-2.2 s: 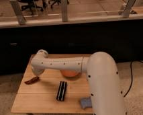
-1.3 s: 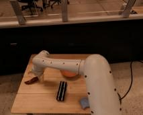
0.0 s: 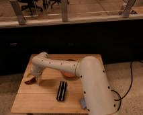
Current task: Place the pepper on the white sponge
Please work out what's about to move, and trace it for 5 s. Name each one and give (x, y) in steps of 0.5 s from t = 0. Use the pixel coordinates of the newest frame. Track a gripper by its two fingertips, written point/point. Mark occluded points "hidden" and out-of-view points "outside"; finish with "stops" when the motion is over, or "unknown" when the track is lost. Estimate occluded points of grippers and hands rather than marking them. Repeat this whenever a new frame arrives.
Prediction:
dark red chili pepper: (32, 81) (32, 82) (31, 82) (31, 82) (31, 82) (30, 81) stops
robot's right gripper: (36, 84)/(27, 79) (32, 82)/(31, 81) (32, 82)/(31, 81) (35, 83)/(29, 80) (38, 85)/(26, 77) (38, 85)/(26, 77) (38, 85)/(25, 77) (37, 84)/(25, 77) (36, 83)/(24, 76) (31, 81)/(26, 78) (30, 79)/(30, 79)

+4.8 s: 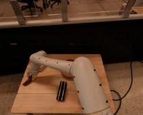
dark red chili pepper: (28, 81) (31, 80) (32, 80) (31, 81) (31, 83) (33, 85) (35, 87) (38, 90) (43, 91) (49, 91) (54, 93)
robot's right gripper: (30, 80)/(28, 79) (32, 79)/(31, 78) (33, 79)/(32, 78) (32, 80)/(31, 79) (32, 82)/(31, 82) (34, 84)/(34, 83) (36, 85)/(35, 84) (39, 89)/(38, 88) (44, 89)/(44, 89) (51, 90)/(50, 89) (56, 91)/(56, 91)

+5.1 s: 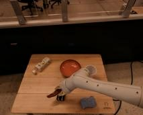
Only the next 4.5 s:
dark red chili pepper: (55, 94) (61, 98) (67, 103) (74, 106) (81, 107) (85, 107) (86, 104) (87, 103) (86, 102) (85, 102)
robot's right gripper: (57, 92)/(56, 91) (63, 97)/(62, 96) (70, 102)/(69, 101) (77, 105)/(77, 104) (83, 106)/(83, 105) (87, 107)/(86, 106) (88, 104)/(88, 103) (89, 103)/(88, 102) (89, 106)/(85, 97) (91, 110)/(83, 92)

